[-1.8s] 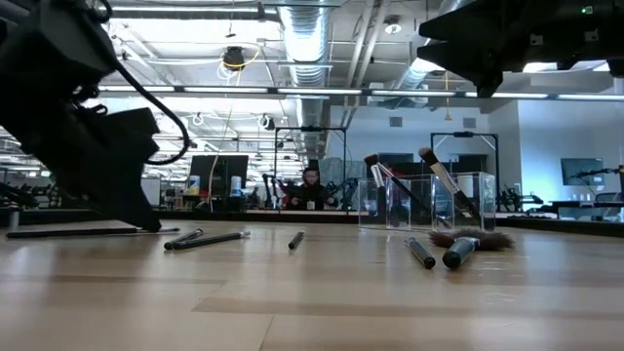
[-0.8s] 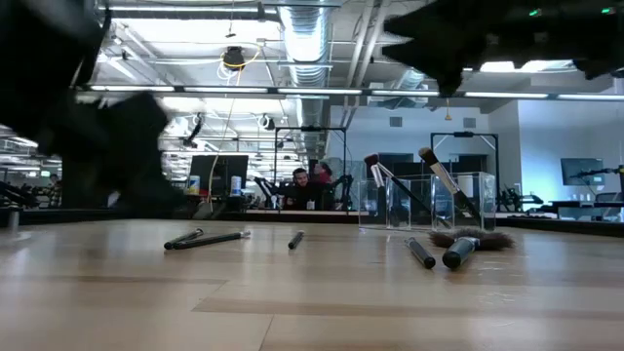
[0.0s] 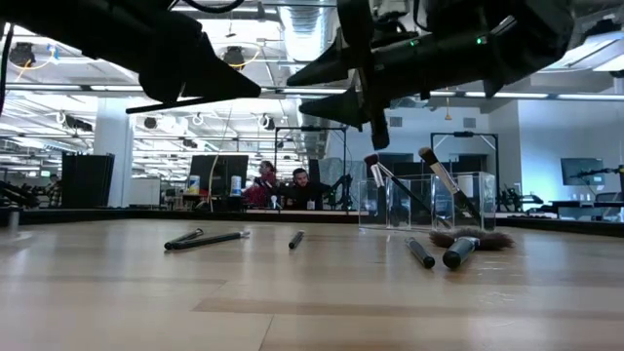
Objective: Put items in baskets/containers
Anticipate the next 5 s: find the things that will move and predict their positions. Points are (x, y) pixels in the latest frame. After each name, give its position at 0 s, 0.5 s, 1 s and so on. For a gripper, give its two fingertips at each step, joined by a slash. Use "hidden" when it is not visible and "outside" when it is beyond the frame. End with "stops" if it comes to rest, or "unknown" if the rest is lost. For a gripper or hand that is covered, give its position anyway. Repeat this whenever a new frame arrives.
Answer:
long thin black makeup brush: (190, 102) (194, 102) (194, 127) (193, 171) (192, 214) (197, 231) stops
slim black makeup brush: (184, 239) (184, 239) (179, 239) (171, 239) (163, 239) stops
small black eye makeup brush: (296, 240) (296, 240) (296, 240) (296, 240) (296, 240) (296, 240) (294, 238) (293, 238) (288, 237) (303, 237) (312, 237)
robot's left gripper: (258, 89)/(259, 90) (259, 90)/(259, 91) (262, 92)/(263, 92) (265, 86)/(265, 86) (259, 69)/(260, 69) (241, 88)/(245, 88) (247, 89)/(251, 89) (246, 91)/(250, 91) stops
robot's right gripper: (287, 85)/(297, 108) (279, 80)/(288, 104) (269, 70)/(278, 94) (269, 75)/(275, 93) (272, 97)/(277, 108) (301, 164)/(317, 175) (283, 222)/(298, 223) (291, 208)/(312, 213) (285, 240)/(307, 243) (285, 250)/(293, 250) (284, 257)/(298, 257)

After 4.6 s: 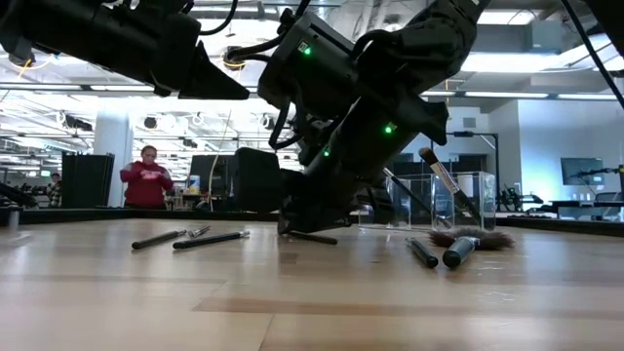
small black eye makeup brush: (307, 237) (313, 237) (323, 235) hidden hidden (365, 8) (292, 28) (294, 34) (291, 46) (280, 34) (278, 27)
robot's left gripper: (245, 94)/(248, 94) (245, 94)/(248, 94) (245, 94)/(248, 94) (250, 88)/(252, 86) (263, 60)/(264, 54) (267, 35)/(266, 27) outside outside outside outside outside
robot's right gripper: (284, 252)/(295, 252) (291, 258)/(296, 257) (287, 229)/(288, 229) outside outside outside outside outside (257, 8)/(257, 9) outside outside

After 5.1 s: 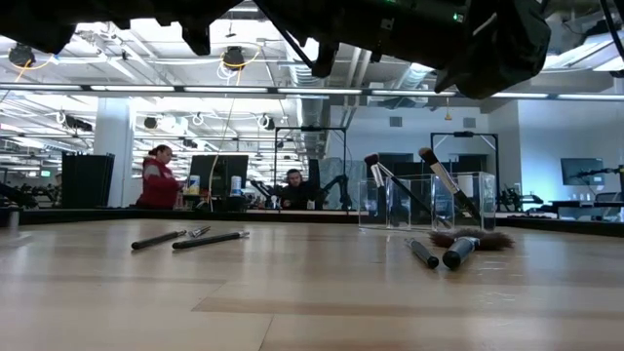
small black eye makeup brush: (278, 26) (278, 22) (278, 21) (278, 21) (278, 24) (278, 33) (340, 61) (352, 141) (360, 174) (362, 180) (364, 184)
robot's left gripper: outside outside outside outside outside outside (332, 30)/(333, 29) (351, 115)/(352, 114) (352, 126)/(357, 124) (352, 112)/(362, 106) (258, 147)/(261, 147)
robot's right gripper: outside outside outside outside outside outside (481, 71)/(480, 76) (472, 124)/(476, 125) (453, 103)/(456, 107) (432, 115)/(437, 120) (408, 117)/(410, 125)

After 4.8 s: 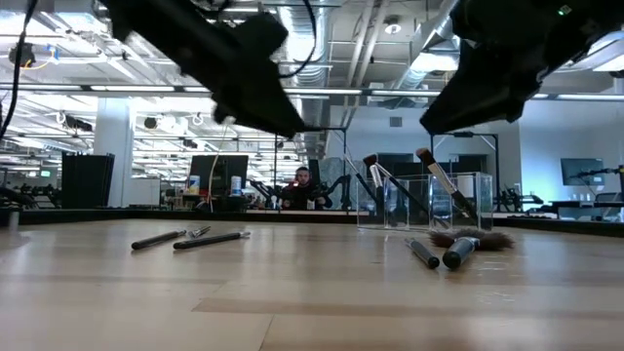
long thin black makeup brush: (199, 231) (199, 231) (199, 231) (194, 231) (190, 232) (221, 233) (228, 233) (230, 231) (240, 223) stops
slim black makeup brush: (160, 239) (160, 239) (160, 239) (159, 239) (134, 245) (128, 247) stops
fine-tipped black makeup brush: (212, 240) (212, 240) (212, 240) (212, 240) (221, 240) (246, 242) stops
robot's left gripper: (292, 133)/(300, 128) (205, 182)/(199, 187) (210, 193)/(196, 199) (204, 228)/(189, 233) (219, 236)/(218, 237) (259, 249)/(256, 252) (234, 252)/(231, 254) (239, 250)/(239, 250) (255, 224)/(255, 224) stops
robot's right gripper: (420, 125)/(425, 131) (395, 102)/(394, 112) (385, 106)/(386, 116) (385, 106)/(385, 117) (385, 106)/(385, 117) (383, 101)/(383, 112) (383, 101)/(383, 112) (372, 95)/(373, 107) (317, 157)/(324, 162) (286, 211)/(291, 204) (284, 221)/(289, 213)

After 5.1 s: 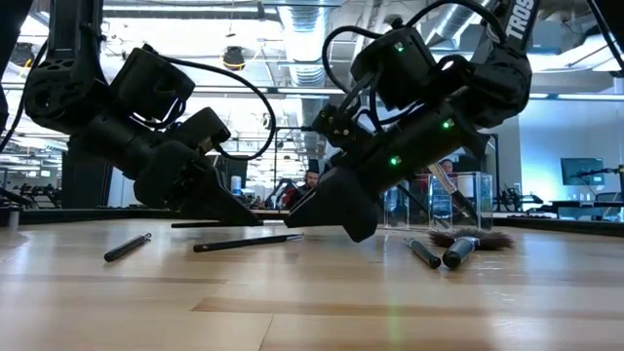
long thin black makeup brush: (240, 223) (246, 217) (307, 196) (364, 173) (399, 149) (434, 124) (448, 145) (444, 175) stops
robot's left gripper: (255, 225)/(255, 225) (261, 217)/(260, 217) (262, 216)/(260, 216) (270, 178)/(268, 174) (268, 178)/(265, 173) (267, 178)/(265, 174) (267, 178)/(265, 174) (267, 178)/(265, 174) (267, 178)/(265, 175) (281, 143)/(279, 132) (255, 100)/(258, 90)
robot's right gripper: (285, 222)/(289, 214) (285, 222)/(287, 218) (285, 220)/(286, 219) (347, 161)/(347, 161) (444, 92)/(444, 92) (469, 90)/(468, 90) (460, 125)/(459, 124) (461, 154)/(453, 151) (448, 106)/(440, 100) (444, 49)/(440, 46) outside

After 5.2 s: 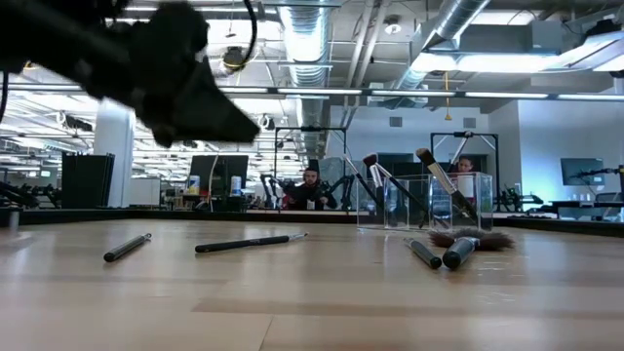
fine-tipped black makeup brush: (250, 242) (245, 242) (240, 240) (233, 233) (253, 158) (252, 146) (252, 137) (252, 137) (251, 139) stops
robot's left gripper: (254, 142)/(259, 135) (279, 210)/(287, 211) (277, 242)/(286, 245) (282, 240)/(283, 240) (301, 154)/(302, 154) (305, 139)/(306, 138) (309, 130)/(309, 130) (308, 132)/(309, 131) (306, 136)/(307, 136) stops
robot's right gripper: outside outside/(328, 24) (336, 9)/(328, 32) (336, 10)/(328, 33) (317, 129)/(316, 132) (311, 147)/(313, 147) (309, 140)/(309, 142) stops

